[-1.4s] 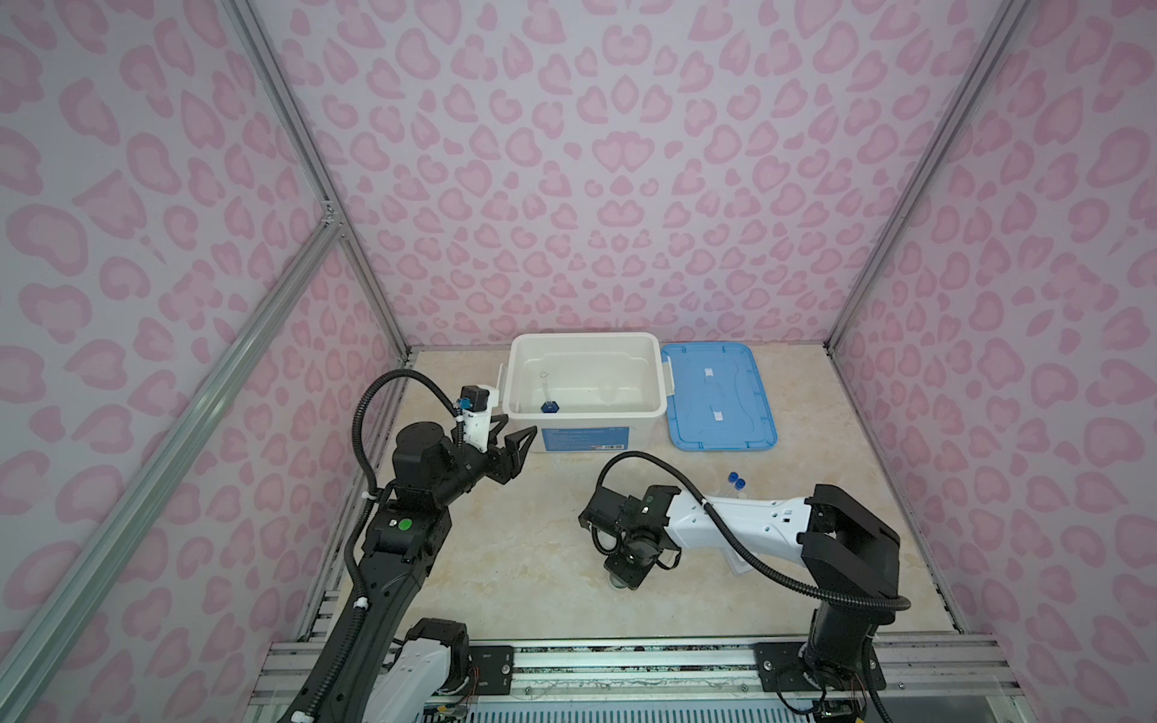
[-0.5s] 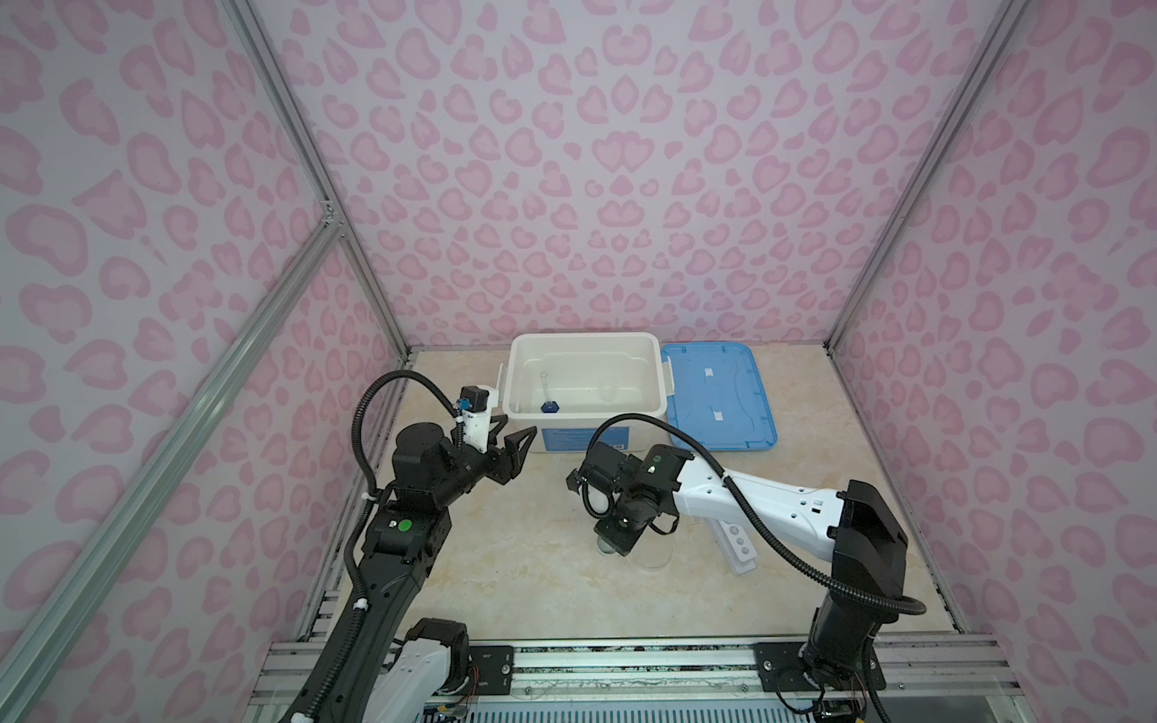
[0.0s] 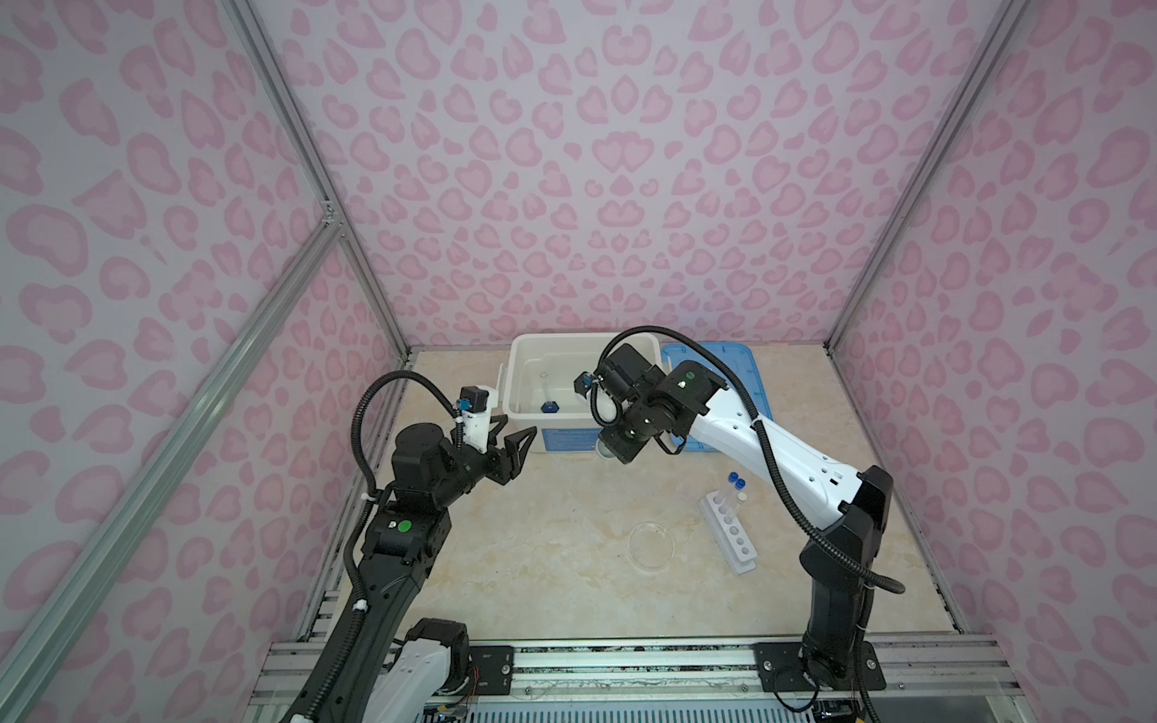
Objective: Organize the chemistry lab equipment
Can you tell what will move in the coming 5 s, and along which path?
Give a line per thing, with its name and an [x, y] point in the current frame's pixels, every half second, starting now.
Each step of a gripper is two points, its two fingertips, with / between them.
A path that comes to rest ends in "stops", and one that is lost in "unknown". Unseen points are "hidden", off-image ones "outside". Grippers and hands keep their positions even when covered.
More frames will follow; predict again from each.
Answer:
small clear glass flask: [607, 446] [610, 429] [613, 412] [616, 394] [615, 404] stops
robot's right gripper: [612, 442]/[613, 440] [610, 400]/[611, 399] [613, 384]/[614, 383] [620, 390]/[621, 390] [618, 402]/[618, 401] [618, 410]/[619, 409] [618, 413]/[619, 412] [615, 405]/[620, 399] [617, 374]/[626, 366] [638, 432]/[648, 421] [671, 526]/[682, 515]

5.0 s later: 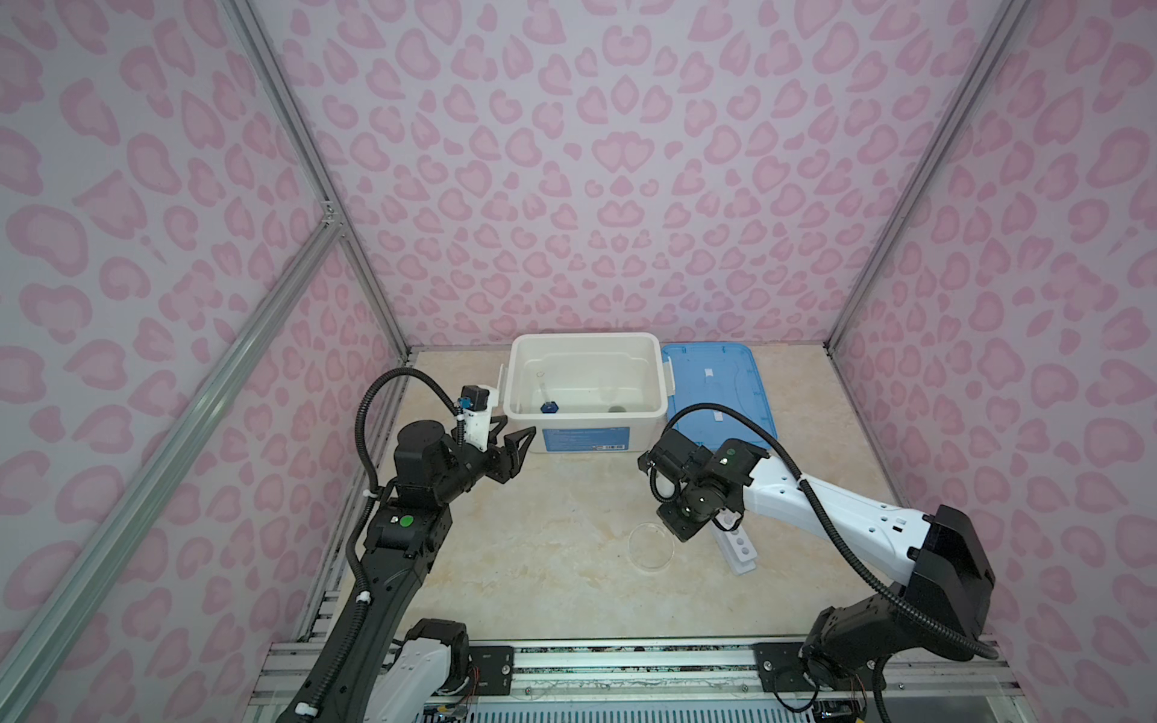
clear petri dish: [651, 549] [651, 549] [651, 549] [650, 549] [647, 547] [638, 530] [625, 470] [612, 410] [598, 394] [585, 390] [580, 392]
robot's right gripper: [671, 526]/[682, 516] [662, 539]/[672, 532] [664, 538]/[673, 532] [663, 537]/[669, 534] [664, 533]/[665, 533] [654, 516]/[655, 515] [647, 456]/[648, 455] [631, 397]/[632, 396] [614, 375]/[615, 375] [600, 379]/[601, 378] [584, 384]/[584, 383]

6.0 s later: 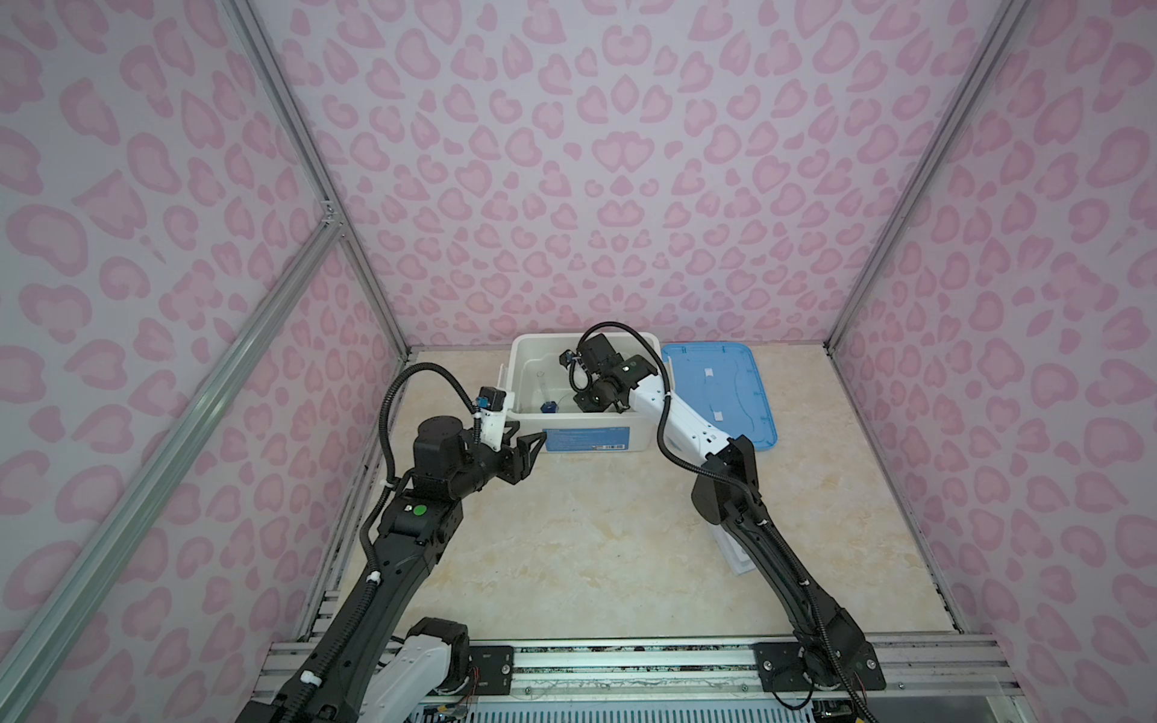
robot's left gripper: [519, 424]/[545, 435] [520, 425]/[545, 435] [520, 426]/[545, 436] [519, 426]/[544, 435] [516, 423]/[542, 433] [506, 416]/[534, 428] [483, 402]/[530, 413] [482, 391]/[530, 403] [486, 394]/[533, 409] [498, 407]/[538, 422] [505, 415]/[533, 424]
robot's right gripper: [585, 401]/[586, 400] [587, 406]/[588, 405] [588, 409]/[589, 408] [586, 408]/[589, 405] [586, 381]/[591, 376] [612, 348]/[623, 339] [731, 377]/[751, 373] [772, 417]/[791, 420] [771, 430]/[786, 433] stops

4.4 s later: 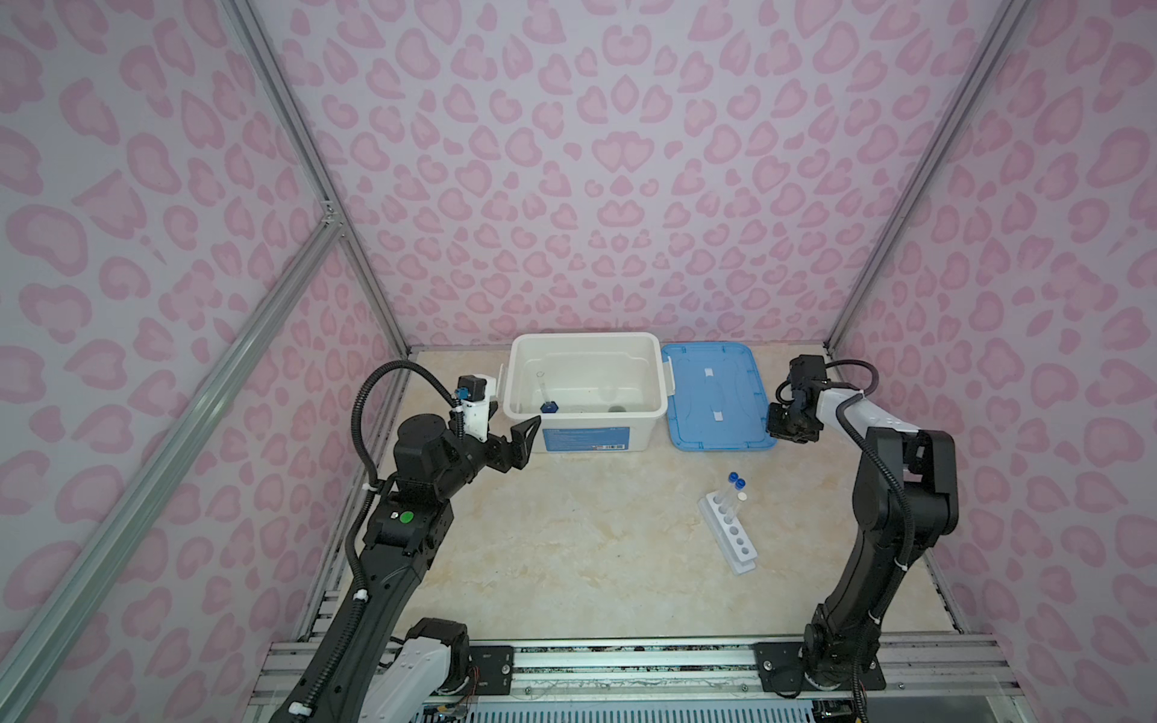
blue plastic lid: [718, 394] [718, 394] [718, 394] [719, 389] [723, 387] [737, 388] [738, 383] [736, 398] [738, 407] stops
robot's left gripper: [498, 404]/[538, 419] [503, 414]/[535, 425] [504, 416]/[532, 424] [498, 416]/[534, 426] [494, 417]/[537, 429] [502, 419]/[541, 430] [534, 419]/[569, 434] [549, 421]/[583, 437] [546, 419]/[581, 435] stops
robot's right gripper: [772, 432]/[785, 435] [773, 432]/[782, 433] [773, 432]/[778, 433] [770, 432]/[772, 432] [772, 429]/[773, 429] [792, 420]/[794, 420] [798, 409]/[799, 409] [795, 431]/[796, 431] [793, 450]/[795, 451] [784, 462]/[794, 465] [785, 461]/[788, 462]

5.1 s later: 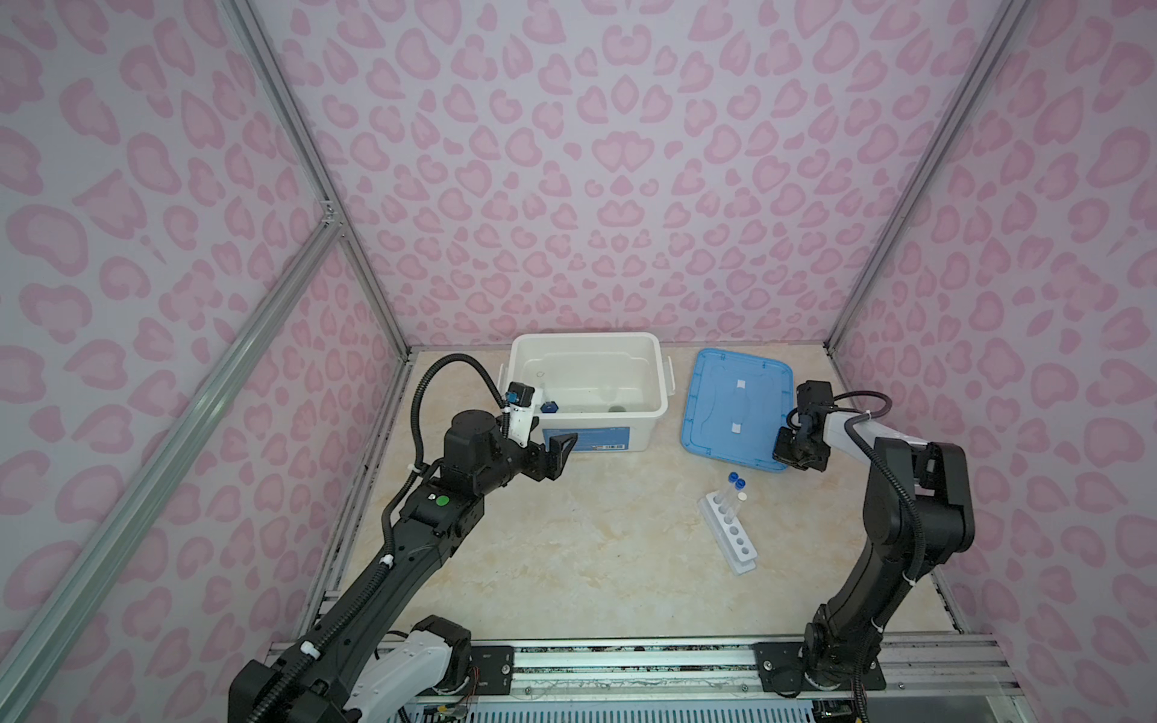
blue plastic lid: [738, 408] [738, 403] [746, 380] [759, 359] [756, 336] [740, 331] [727, 332] [721, 324] [719, 306] [699, 300] [625, 317]
robot's left gripper: [539, 420]/[576, 436] [539, 423]/[575, 439] [564, 422]/[597, 437] [597, 399]/[629, 413] [643, 372]/[673, 384] [664, 361]/[690, 368] [671, 363]/[686, 367] [676, 358]/[684, 360] [678, 350]/[682, 351] [653, 338]/[659, 341] [583, 319]/[594, 326]
robot's right gripper: [786, 462]/[788, 462] [787, 454]/[788, 454] [802, 421]/[804, 422] [825, 403]/[826, 403] [833, 386]/[834, 387] [816, 383]/[817, 384] [797, 388]/[799, 388] [789, 391]/[790, 391] [771, 383]/[784, 386] [774, 368]/[797, 373] [751, 352]/[777, 354]

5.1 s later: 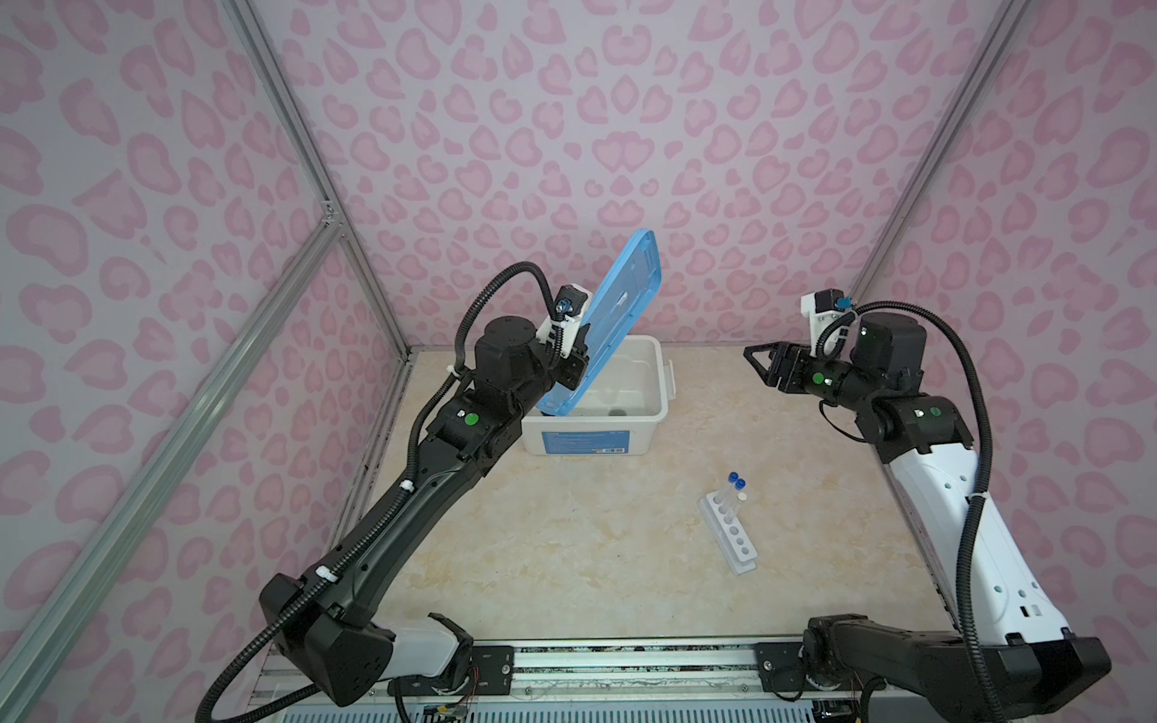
blue plastic lid: [606, 322] [613, 328] [618, 334] [617, 345] [624, 363] [631, 381] [632, 392] [632, 382] [634, 379] [636, 368] [638, 354]
robot's left gripper: [579, 321]/[588, 326] [582, 319]/[588, 324] [581, 322]/[585, 327] [595, 330]/[597, 334] [626, 350]/[626, 352] [645, 368]/[645, 369] [653, 377]/[653, 378] [672, 382]/[667, 392] [681, 394]/[675, 410] [691, 396]/[694, 420] [637, 369]/[671, 401]
robot's right gripper: [746, 350]/[769, 353] [739, 343]/[759, 346] [728, 339]/[742, 346] [726, 311]/[734, 328] [709, 313]/[712, 340] [705, 322]/[708, 355] [705, 339]/[705, 365] [715, 352]/[713, 363] [716, 359]/[715, 363] [715, 352]/[713, 356] [720, 334]/[718, 338]

